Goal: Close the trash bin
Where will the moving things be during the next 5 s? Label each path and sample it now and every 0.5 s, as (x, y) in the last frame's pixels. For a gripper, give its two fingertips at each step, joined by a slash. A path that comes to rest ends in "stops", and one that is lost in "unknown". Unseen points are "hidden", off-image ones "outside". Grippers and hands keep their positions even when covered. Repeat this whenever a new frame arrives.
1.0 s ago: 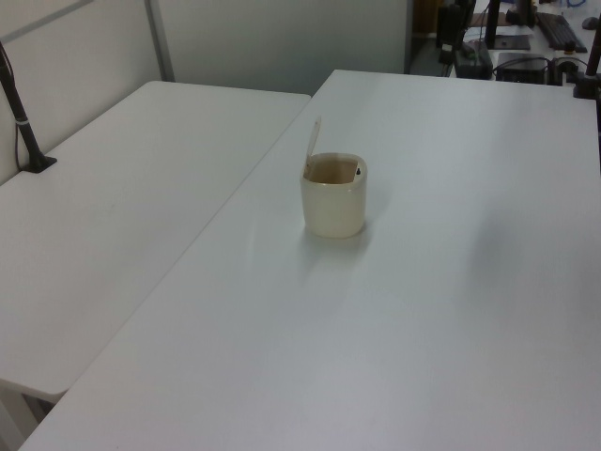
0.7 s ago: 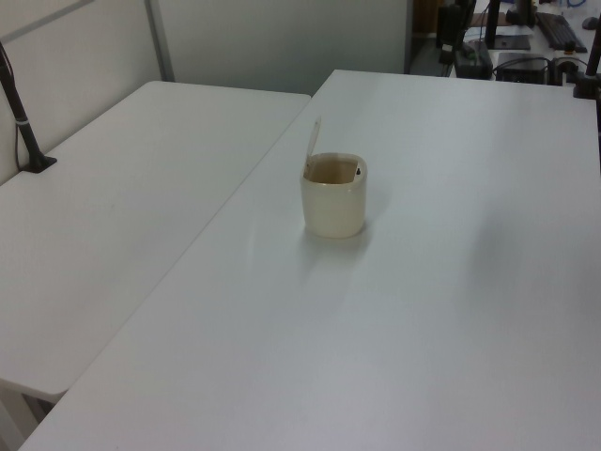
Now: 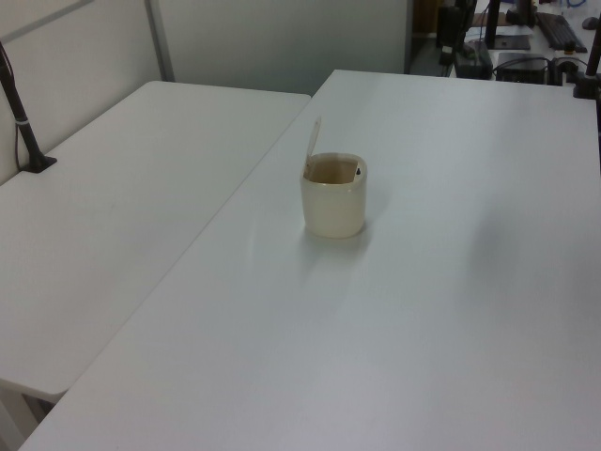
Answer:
cream trash bin lid: (313, 147) (313, 147) (313, 147) (313, 147) (313, 147) (313, 147) (316, 148) (322, 152) (334, 169) stops
gripper: (455, 52)/(445, 65) (444, 48)/(420, 56) (388, 48)/(351, 42) (327, 85)/(311, 79) (303, 103)/(303, 103) (302, 120)/(301, 120) (308, 132)/(308, 132) (325, 138)/(324, 138) (343, 167)/(342, 167) (343, 166)/(343, 166) (361, 117)/(359, 117)

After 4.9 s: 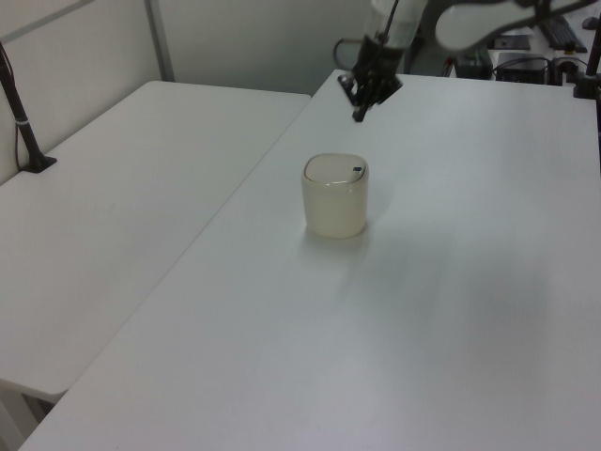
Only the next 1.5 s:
gripper: (356, 122)/(355, 122) (424, 83)/(396, 90) (459, 62)/(437, 79) (459, 55)/(452, 73)

